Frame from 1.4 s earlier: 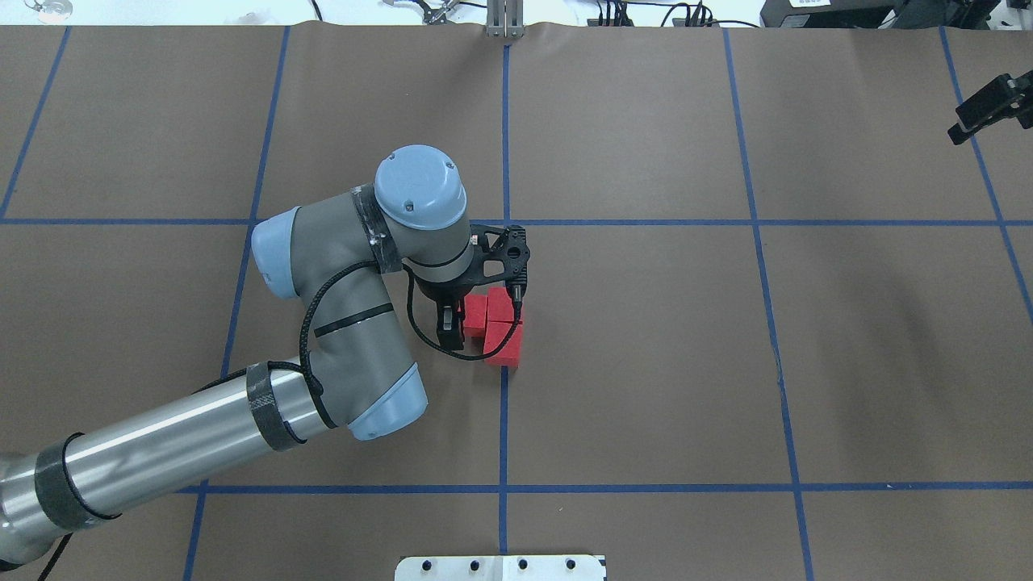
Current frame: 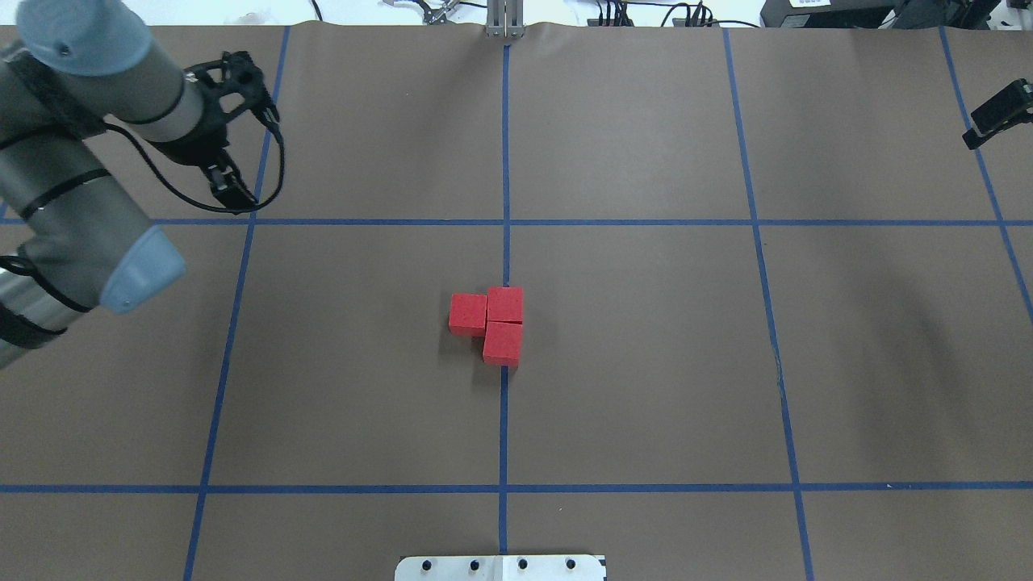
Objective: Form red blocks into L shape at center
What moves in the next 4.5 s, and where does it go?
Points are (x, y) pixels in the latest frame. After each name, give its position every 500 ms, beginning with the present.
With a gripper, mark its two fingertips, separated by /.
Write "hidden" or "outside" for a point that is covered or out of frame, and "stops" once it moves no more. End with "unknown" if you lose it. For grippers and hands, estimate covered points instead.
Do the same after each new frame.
robot's left gripper: (227, 153)/(253, 206) outside/(42, 205) outside outside outside outside outside outside stops
robot's right gripper: (971, 143)/outside outside outside outside outside outside outside outside stops

